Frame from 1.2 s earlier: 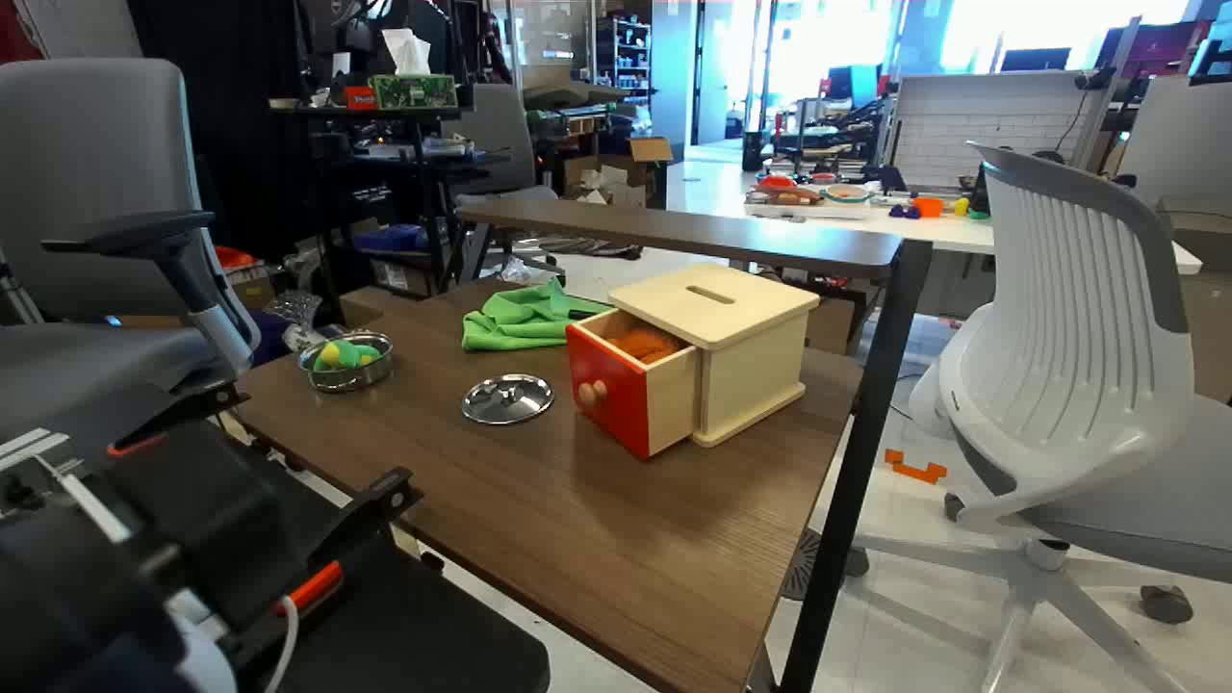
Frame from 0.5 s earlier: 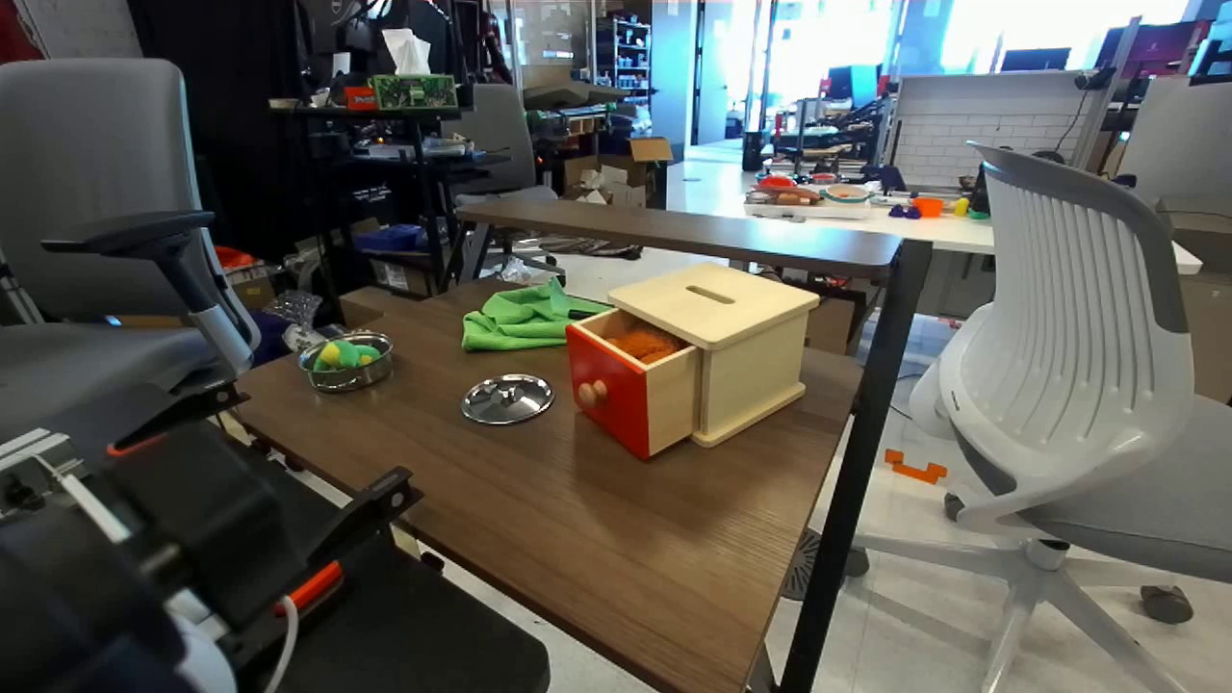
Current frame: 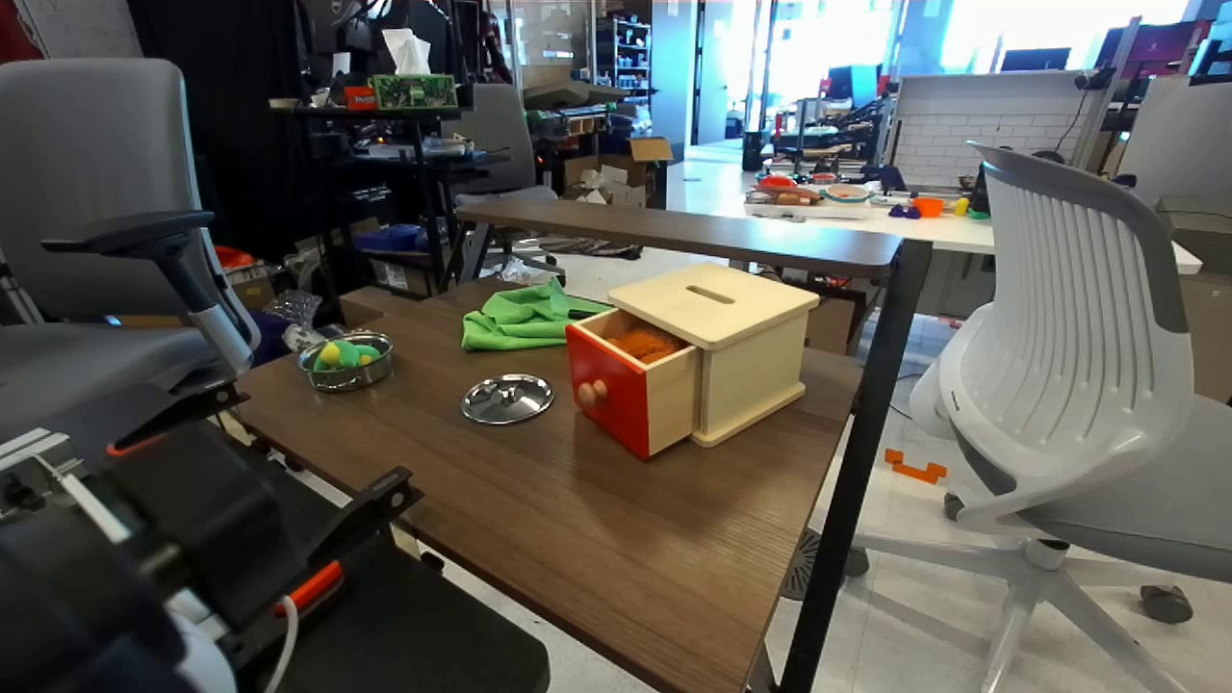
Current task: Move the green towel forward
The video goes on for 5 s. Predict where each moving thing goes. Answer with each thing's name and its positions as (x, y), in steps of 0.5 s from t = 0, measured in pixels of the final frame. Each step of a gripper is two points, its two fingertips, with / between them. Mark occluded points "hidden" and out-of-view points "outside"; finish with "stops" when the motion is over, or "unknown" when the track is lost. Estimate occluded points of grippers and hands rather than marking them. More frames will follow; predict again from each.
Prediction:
gripper: outside (118, 66)/(49, 65) (255, 160)/(179, 150) (369, 256)/(287, 232) (393, 276)/(306, 247) (393, 276)/(306, 247) (393, 276)/(306, 247) (392, 276)/(306, 247) (409, 260)/(341, 232) (468, 205)/(407, 191) (528, 206)/(470, 195)

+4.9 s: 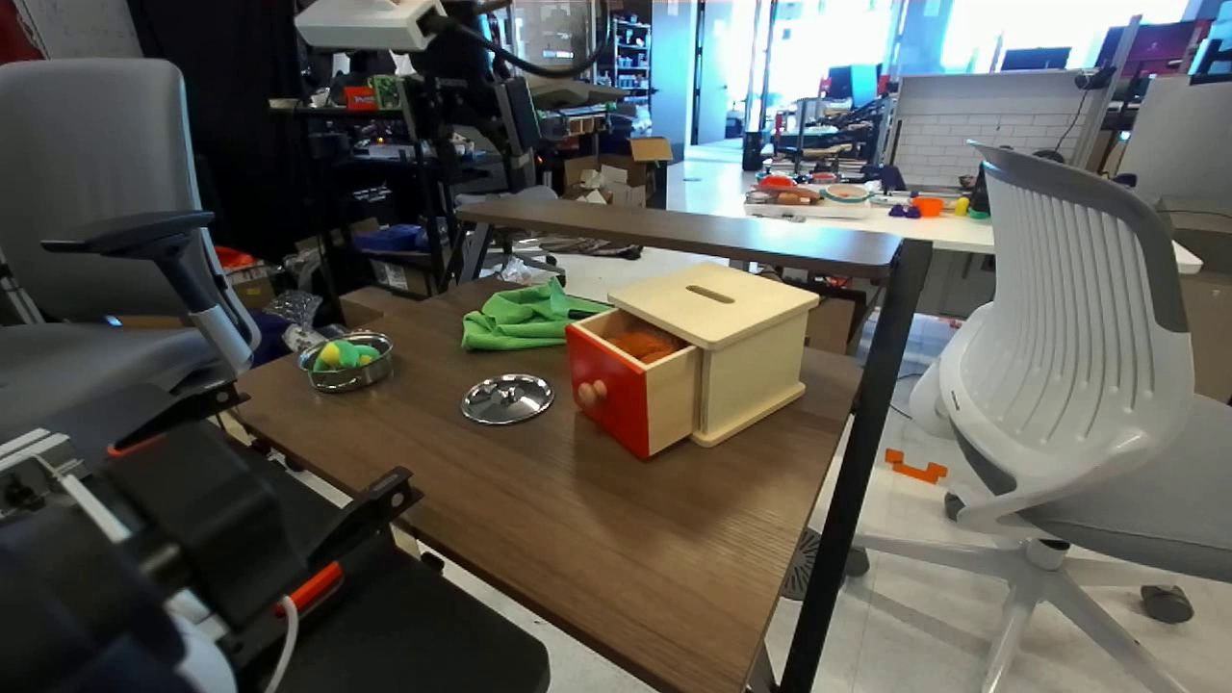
green towel: (531, 318) (531, 318) (531, 318) (531, 318) (531, 319) (530, 321) (517, 326) (497, 333) (477, 346) (466, 365) (468, 375)
round metal lid: (506, 398) (506, 398) (506, 398) (506, 398) (506, 398) (506, 398) (506, 398) (506, 398) (506, 399) (510, 408) (518, 423)
gripper: (518, 192)/(458, 182) (540, 256)/(487, 242) (547, 296)/(499, 280) (553, 297)/(506, 281) (554, 312)/(509, 296) (553, 332)/(507, 317) (543, 339)/(496, 326) (521, 355)/(473, 344) (500, 366)/(451, 354) (488, 389)/(438, 374) (496, 392)/(446, 375)

